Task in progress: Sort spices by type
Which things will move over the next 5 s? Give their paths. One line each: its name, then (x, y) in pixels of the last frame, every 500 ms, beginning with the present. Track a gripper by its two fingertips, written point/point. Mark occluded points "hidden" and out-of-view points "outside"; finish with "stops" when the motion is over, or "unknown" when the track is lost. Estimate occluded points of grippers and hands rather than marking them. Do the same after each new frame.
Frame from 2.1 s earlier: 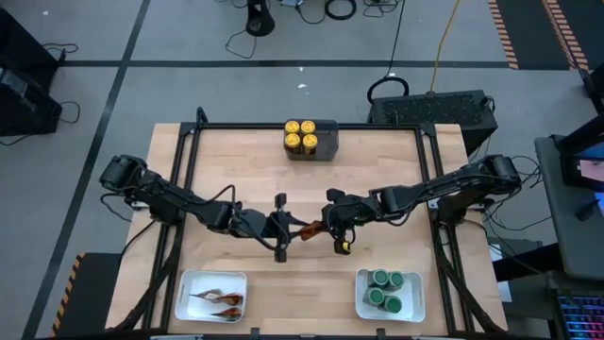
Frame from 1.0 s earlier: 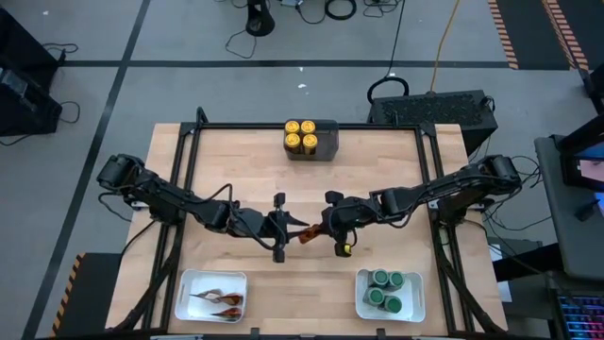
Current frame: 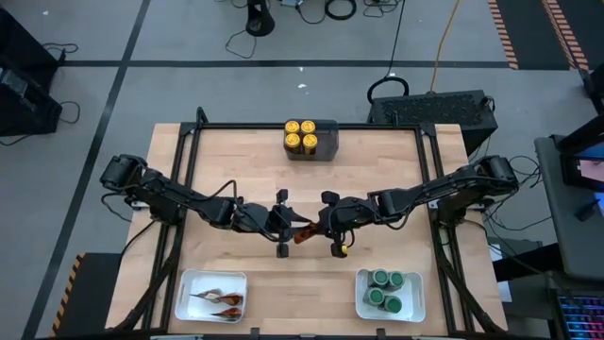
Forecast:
brown spice pouch: (307, 233) (307, 232) (302, 236) (268, 251) (230, 269) (215, 273) (207, 269) (201, 266) (200, 269) (202, 276) (205, 275)
robot's left gripper: (312, 221)/(312, 227) (312, 223)/(312, 224) (311, 224)/(311, 224) (271, 243)/(271, 243) (225, 262)/(225, 262) (213, 279)/(213, 279) (212, 271)/(212, 271) (201, 262)/(201, 262) (199, 265)/(199, 265) (199, 274)/(199, 274) (204, 273)/(204, 273)
robot's right gripper: (310, 232)/(310, 232) (310, 232)/(310, 232) (316, 237)/(314, 224) (330, 239)/(329, 223) (325, 239)/(324, 222) (318, 238)/(317, 221) stops

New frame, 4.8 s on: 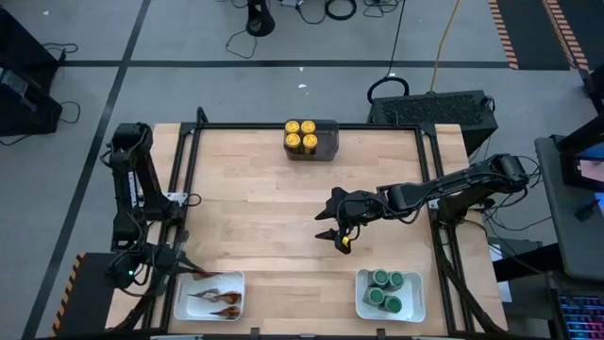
brown spice pouch: (205, 275) (207, 275) (208, 274) (205, 278) (206, 282) (213, 285) (217, 286) (217, 286) (217, 286) (217, 286) hidden
robot's left gripper: (202, 274)/(202, 274) (206, 271)/(205, 273) (208, 269)/(208, 272) (209, 268)/(208, 270) (203, 283)/(202, 285) (209, 275)/(208, 279) (207, 280)/(204, 286) (209, 273)/(207, 280) (237, 238)/(237, 244) (227, 274)/(227, 278) (229, 280)/(230, 285)
robot's right gripper: (315, 235)/(316, 219) (315, 235)/(316, 219) (315, 235)/(316, 219) (315, 232)/(315, 217) (314, 231)/(315, 216) (314, 231)/(315, 215) (314, 231)/(315, 215) (315, 231)/(315, 215) (331, 193)/(328, 176) (335, 176)/(335, 159) (339, 180)/(339, 165)

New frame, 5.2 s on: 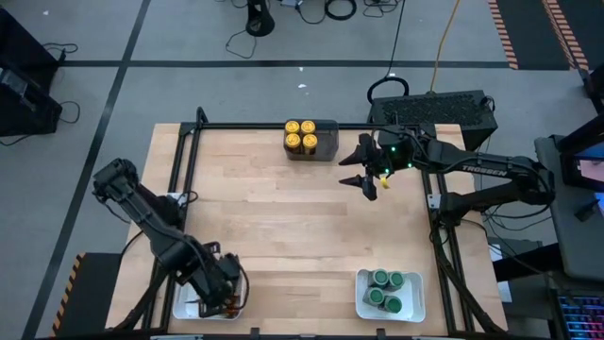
robot's left gripper: (223, 285)/(223, 290) (218, 288)/(220, 298) (214, 293)/(216, 306) (212, 289)/(213, 303) (209, 280)/(210, 293) (219, 282)/(218, 295) (216, 290)/(215, 303) (217, 287)/(215, 300) (219, 290)/(219, 291) (221, 281)/(221, 281) (229, 284)/(230, 289)

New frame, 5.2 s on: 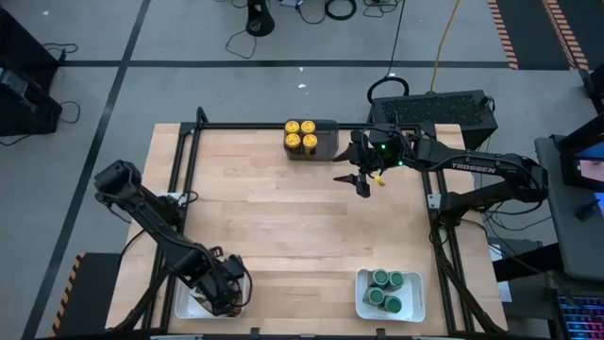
brown spice pouch: hidden (227, 300) hidden hidden hidden hidden hidden (196, 283) (202, 283) stops
robot's left gripper: (228, 282)/(230, 292) (221, 286)/(222, 302) (223, 284)/(222, 299) (223, 293)/(223, 295) (216, 288)/(216, 288) (217, 283)/(217, 283) (214, 274)/(214, 274) (195, 289)/(195, 289) (202, 290)/(202, 290) (205, 288)/(203, 294) (207, 286)/(203, 295)
robot's right gripper: (333, 178)/(333, 161) (335, 179)/(334, 163) (335, 180)/(334, 163) (335, 179)/(334, 163) (334, 179)/(333, 162) (334, 178)/(333, 162) (324, 162)/(325, 149) (318, 159)/(322, 146) (317, 176)/(320, 163) stops

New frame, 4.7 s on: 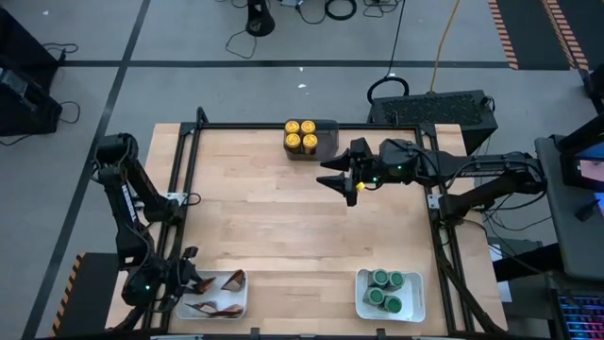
brown spice pouch: (203, 285) (205, 282) (197, 287) (198, 276) (198, 276) (197, 276) (198, 276) (197, 277) hidden hidden (192, 273)
robot's left gripper: (206, 287)/(203, 295) (206, 287)/(202, 296) (192, 288)/(187, 297) (191, 274)/(187, 282) (192, 265)/(189, 274) (192, 269)/(188, 278) (192, 274)/(190, 281) (187, 283)/(187, 283) (167, 267)/(167, 267) (170, 268)/(170, 268) (186, 279)/(186, 279)
robot's right gripper: (317, 178)/(321, 165) (318, 173)/(322, 161) (318, 171)/(322, 158) (318, 172)/(322, 158) (318, 172)/(322, 158) (318, 172)/(322, 158) (318, 170)/(322, 157) (318, 169)/(323, 155) stops

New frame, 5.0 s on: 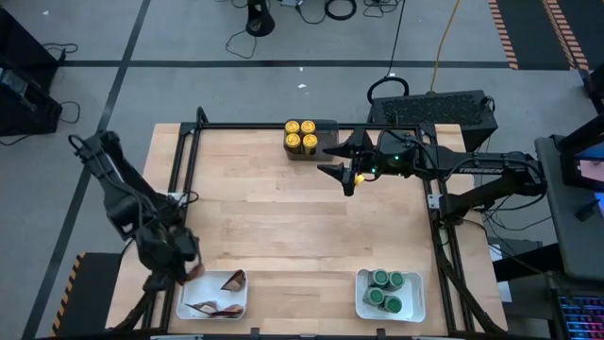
brown spice pouch: (192, 273) (202, 282) stops
robot's left gripper: (186, 279)/(186, 279) (196, 284)/(196, 284) (197, 287)/(197, 287) (199, 283)/(195, 291) (204, 265)/(200, 274) (241, 203)/(240, 213) (259, 163)/(259, 172) (240, 159)/(240, 165) (235, 169)/(235, 175) (228, 172)/(227, 178) (230, 174)/(230, 179)
robot's right gripper: (318, 165)/(323, 151) (318, 166)/(323, 152) (318, 168)/(323, 153) (318, 168)/(323, 153) (317, 176)/(321, 161) (300, 191)/(302, 175) (306, 181)/(306, 181) (341, 168)/(341, 168) (357, 171)/(357, 171) (365, 168)/(365, 168) (382, 174)/(382, 174)

